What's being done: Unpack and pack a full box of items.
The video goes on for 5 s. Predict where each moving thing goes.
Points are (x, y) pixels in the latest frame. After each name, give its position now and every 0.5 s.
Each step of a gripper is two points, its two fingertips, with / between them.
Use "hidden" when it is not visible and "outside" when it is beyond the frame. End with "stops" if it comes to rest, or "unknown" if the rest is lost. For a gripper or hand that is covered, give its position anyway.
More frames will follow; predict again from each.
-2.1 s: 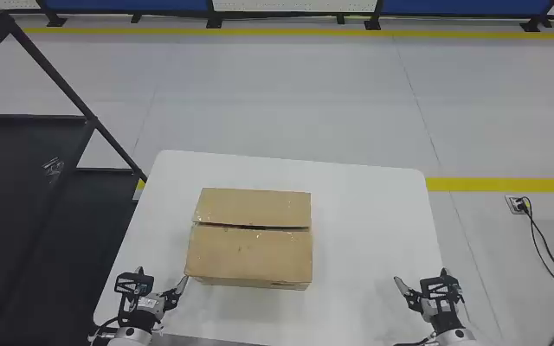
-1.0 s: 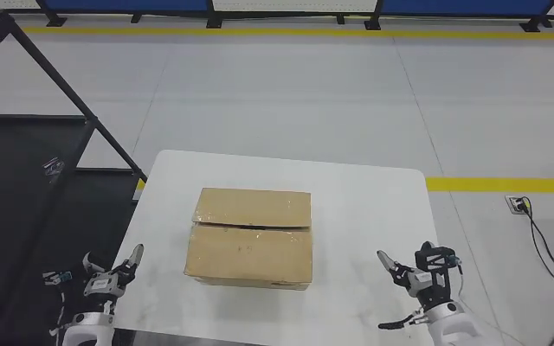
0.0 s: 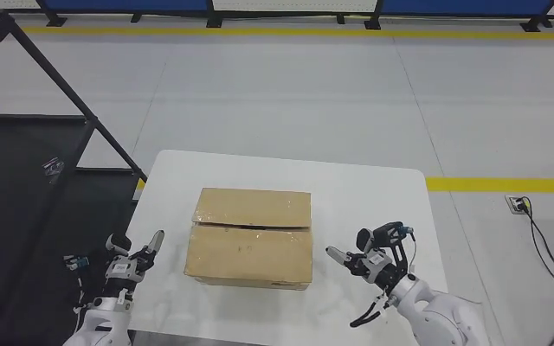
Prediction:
brown cardboard box: (251, 238) (251, 238) (251, 238) (251, 238) (250, 248) (250, 258) (250, 258) (250, 257) (251, 252) (252, 243) (252, 239)
robot's left gripper: (116, 236)/(163, 232) (122, 230)/(162, 225) (126, 231)/(164, 227) (128, 229)/(166, 226) (146, 243)/(187, 265) (163, 264)/(198, 301) (164, 263)/(199, 300) (168, 260)/(205, 294) (170, 251)/(209, 282) (173, 249)/(211, 280) (176, 251)/(214, 285)
robot's right gripper: (325, 251)/(360, 233) (316, 248)/(330, 231) (309, 240)/(314, 231) (320, 271)/(307, 246) outside/(294, 297) (308, 293)/(294, 272) (314, 268)/(298, 259) (301, 226)/(295, 245) (298, 203)/(293, 225) (298, 158)/(299, 182) (294, 146)/(305, 167)

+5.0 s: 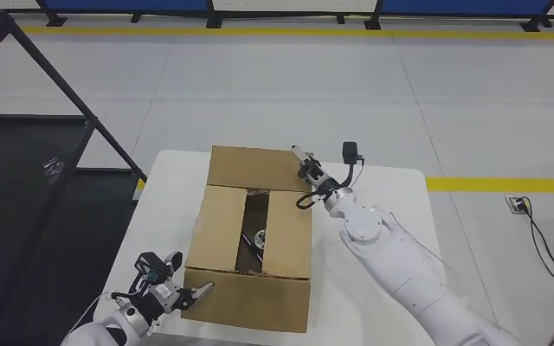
robot's left gripper: (176, 251)/(214, 285) (178, 255)/(215, 289) (181, 255)/(218, 290) (177, 251)/(215, 278) (187, 252)/(223, 284) (152, 249)/(191, 275) (133, 253)/(173, 278) (149, 255)/(190, 285) (161, 247)/(206, 275) (150, 235)/(198, 253) (122, 235)/(169, 245)
robot's right gripper: (294, 146)/(305, 167) (287, 150)/(303, 171) (289, 151)/(304, 174) (295, 156)/(301, 170) (295, 183)/(296, 195) (269, 206)/(278, 210) (230, 214)/(254, 221) (218, 211)/(239, 222) (203, 206)/(218, 214) (188, 221)/(203, 218) (214, 209)/(246, 207)

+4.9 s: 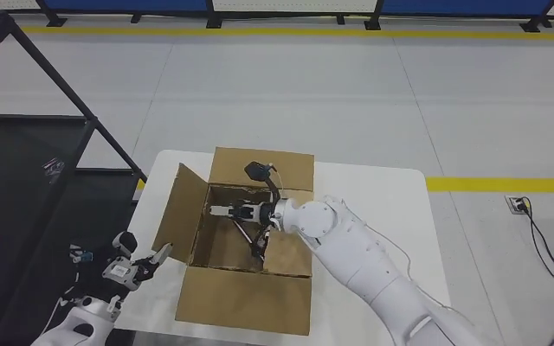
robot's left gripper: (125, 234)/(172, 245) (120, 235)/(166, 245) (125, 232)/(170, 242) (140, 229)/(185, 243) (154, 231)/(200, 249) (145, 223)/(193, 237) (119, 226)/(165, 231) (128, 231)/(173, 236) (128, 229)/(174, 237) (111, 212)/(166, 226) (189, 213)/(235, 248)
robot's right gripper: (210, 210)/(238, 209) (227, 211)/(269, 207) (226, 212)/(269, 207) (215, 217)/(251, 212) (183, 216)/(211, 211) (165, 228)/(191, 218) (215, 223)/(228, 211) (241, 253)/(246, 226) (238, 263)/(243, 232) (249, 274)/(252, 232) (302, 298)/(299, 242)

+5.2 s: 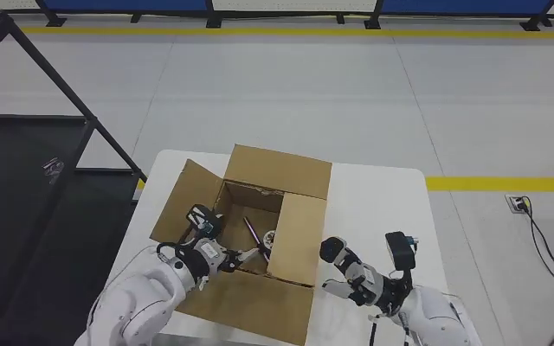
robot's left gripper: (218, 216)/(259, 251) (227, 224)/(266, 258) (266, 235)/(289, 248) (282, 237)/(303, 249) (305, 230)/(327, 260) (334, 233)/(364, 264) (337, 239)/(370, 264) (318, 205)/(347, 237) (169, 207)/(184, 233) (133, 242)/(140, 269) (133, 242)/(140, 269)
robot's right gripper: (326, 290)/(324, 242) (322, 289)/(321, 238) (358, 306)/(356, 246) (366, 312)/(362, 250) (411, 307)/(401, 244) (456, 321)/(445, 262) (456, 321)/(445, 262) (373, 305)/(396, 238) (251, 266)/(293, 211) (241, 257)/(276, 216) (245, 258)/(279, 219)

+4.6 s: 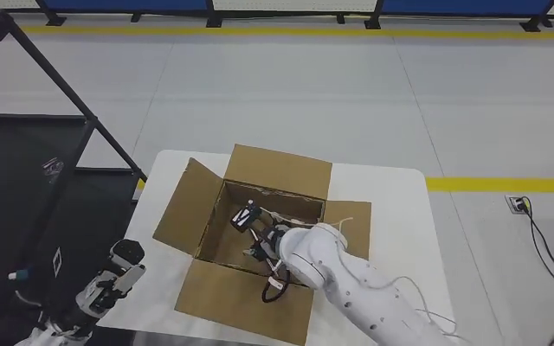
round silver metal part: (274, 241) (274, 241) (274, 241) (282, 228) (315, 218) (398, 222) (414, 228) (411, 232) stops
robot's left gripper: (134, 242)/(140, 269) (129, 238)/(134, 263) (122, 238)/(126, 262) (122, 238)/(126, 262) (122, 238)/(126, 262) (122, 238)/(126, 262) (122, 238)/(126, 262) (122, 238)/(126, 262) (122, 238)/(126, 262) (111, 238)/(112, 258) (99, 241)/(96, 257)
robot's right gripper: (242, 256)/(277, 217) (249, 256)/(284, 220) (256, 257)/(288, 227) (257, 243)/(271, 230) (298, 216)/(320, 205) (395, 218)/(418, 220) (400, 223)/(419, 227) (398, 227)/(420, 232) (391, 208)/(440, 215) (277, 238)/(322, 196) (236, 251)/(268, 211)

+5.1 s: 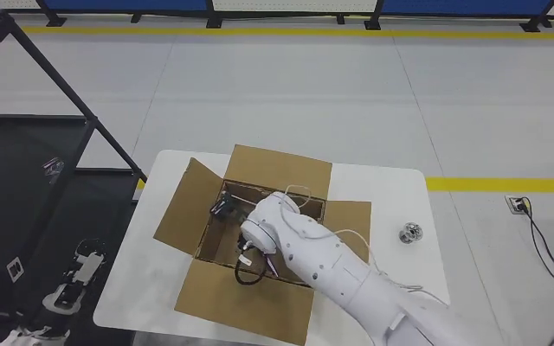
metal rod with black band: (261, 247) (261, 247) (261, 247) hidden (261, 237) (254, 225) (254, 225) (319, 217) (362, 246) (388, 264) (389, 263)
robot's right gripper: (235, 253)/(267, 215) (251, 249)/(269, 235) (256, 248)/(268, 240) (260, 248)/(269, 242) (261, 237)/(262, 236) (247, 221)/(248, 220) (247, 219)/(248, 218) (314, 214)/(315, 213) (394, 253)/(395, 253) (384, 263)/(386, 263) (387, 261)/(390, 261)

